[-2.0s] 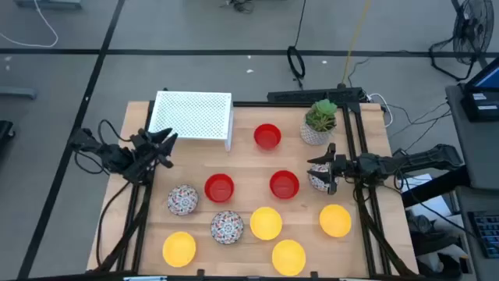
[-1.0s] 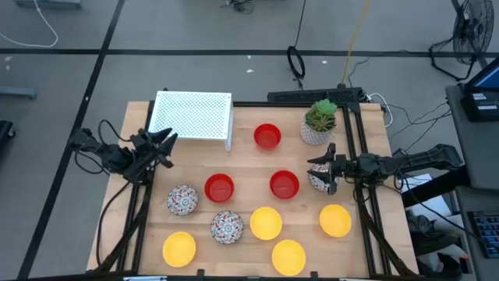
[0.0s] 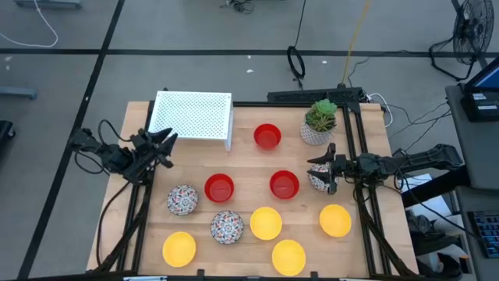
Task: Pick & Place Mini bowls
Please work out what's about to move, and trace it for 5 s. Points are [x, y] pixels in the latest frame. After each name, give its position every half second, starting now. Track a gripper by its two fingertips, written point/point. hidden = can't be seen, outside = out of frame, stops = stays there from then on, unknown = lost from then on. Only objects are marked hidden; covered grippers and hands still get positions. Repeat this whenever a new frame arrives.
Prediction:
robot's left gripper: [173, 128]/[177, 134] [173, 128]/[177, 134] [173, 128]/[177, 134] [173, 128]/[177, 134] [173, 128]/[177, 134] [173, 128]/[178, 134] [173, 128]/[177, 134] [173, 129]/[177, 134] [176, 130]/[181, 136] [188, 130]/[194, 137] [218, 173]/[219, 182]

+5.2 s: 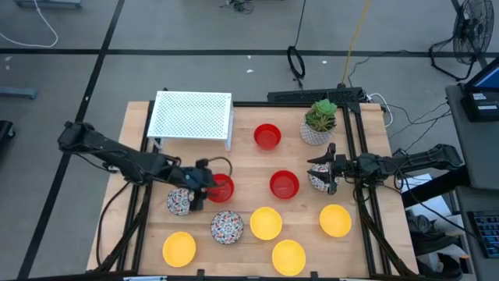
red mini bowl: [219, 188] [218, 189] [218, 187] [216, 183] [227, 158] [199, 115] [170, 105] [163, 107] stops
robot's left gripper: [218, 187]/[217, 196] [214, 202]/[212, 210] [213, 197]/[212, 205] [214, 196]/[214, 196] [234, 177]/[234, 178] [203, 120]/[203, 120] [176, 114]/[177, 114] [174, 114]/[175, 115] [175, 113]/[178, 115] [179, 99]/[186, 104] [241, 115]/[244, 122]

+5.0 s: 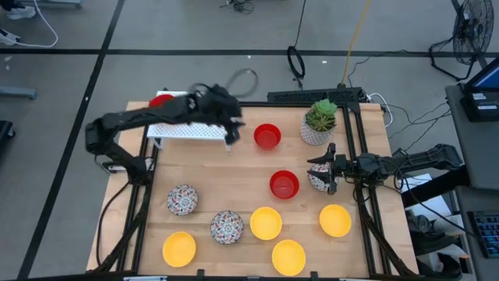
red mini bowl: [267, 137] [267, 137] [266, 134] [258, 121] [250, 107] [213, 94] [165, 91] [165, 100] [165, 105] stops
robot's left gripper: [245, 118]/[247, 126] [260, 138]/[259, 149] [266, 144]/[266, 153] [264, 149]/[264, 149] [273, 144]/[273, 144] [215, 94]/[215, 95] [171, 102]/[171, 102] [170, 108]/[171, 108] [174, 105]/[175, 105] stops

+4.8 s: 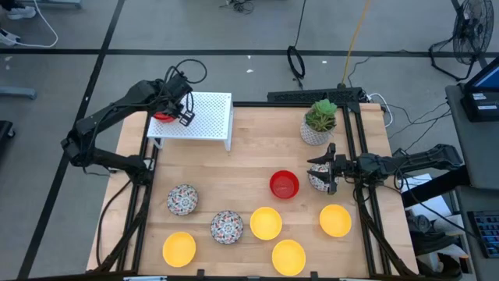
floral patterned mini bowl: [182, 200] [182, 200] [182, 200] [182, 200] [182, 200] [182, 200] [182, 200] [182, 200] [186, 198] [194, 184] [193, 165]
robot's left gripper: [175, 107]/[177, 108] [173, 106]/[175, 107] [173, 105]/[175, 107] [171, 103]/[177, 108] [192, 135]/[199, 139] [189, 185]/[196, 190] [190, 208]/[194, 215] [185, 212]/[188, 220] [186, 211]/[187, 212] [196, 198]/[197, 198] [216, 155]/[217, 156]

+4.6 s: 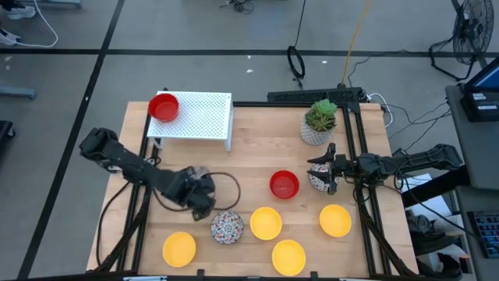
floral patterned mini bowl: [196, 181] [193, 161] [189, 142] [186, 122] stops
robot's left gripper: [200, 191]/[201, 192] [216, 147]/[216, 148] [198, 133]/[198, 133] [192, 133]/[193, 134] [192, 133]/[192, 134] [190, 130]/[191, 133] [186, 127]/[190, 134] [198, 128]/[204, 135] [222, 168]/[226, 176] [213, 201]/[218, 208] [213, 209]/[217, 216]

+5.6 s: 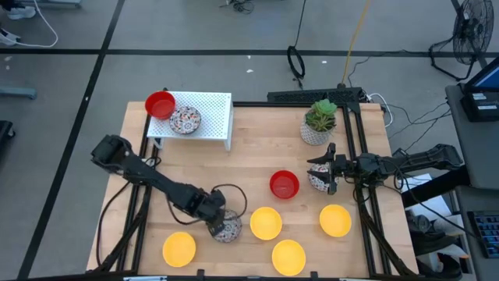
floral patterned mini bowl: [226, 226] [228, 230] [226, 216] [219, 174] [213, 132] [188, 120] stops
robot's left gripper: [214, 213]/[218, 220] [219, 221]/[219, 222] [234, 205]/[234, 206] [240, 148]/[240, 149] [205, 121]/[206, 122] [178, 110]/[179, 111] [173, 113]/[173, 114] [175, 105]/[176, 105] [178, 107]/[179, 107] [177, 110]/[177, 110] [171, 110]/[177, 114]

